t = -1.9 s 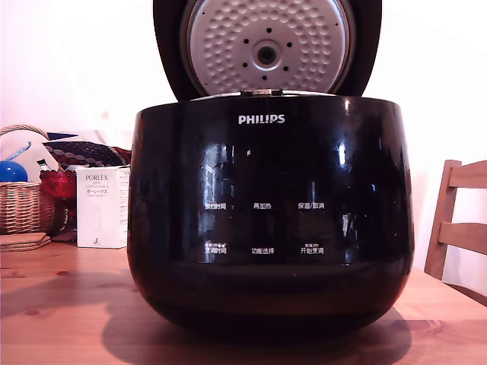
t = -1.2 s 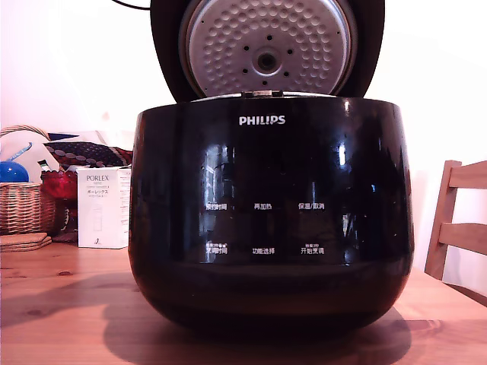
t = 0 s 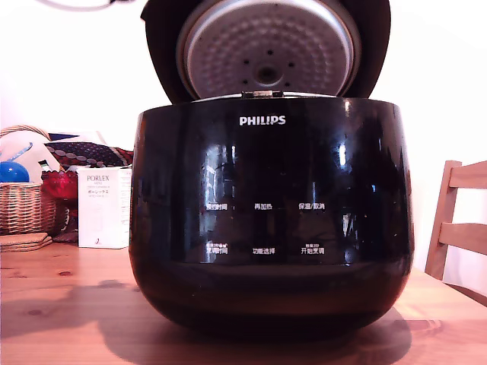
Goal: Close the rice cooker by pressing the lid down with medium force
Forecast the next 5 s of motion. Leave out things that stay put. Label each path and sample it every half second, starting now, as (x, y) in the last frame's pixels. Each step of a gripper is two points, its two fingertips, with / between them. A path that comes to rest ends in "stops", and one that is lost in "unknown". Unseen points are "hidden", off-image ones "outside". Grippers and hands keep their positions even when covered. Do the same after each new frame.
black rice cooker lid: (268, 46) (269, 49) (269, 53) (269, 57) (269, 61) (270, 65) (270, 67) (270, 67) (270, 68) (270, 72) (270, 73)
black robot gripper: outside outside (237, 36)/(243, 33) (228, 39)/(234, 35) (219, 41)/(225, 37) (218, 44)/(224, 40) (218, 43)/(224, 38) (209, 39)/(213, 34) (205, 43)/(210, 38) (208, 51)/(214, 45) (188, 43)/(193, 37)

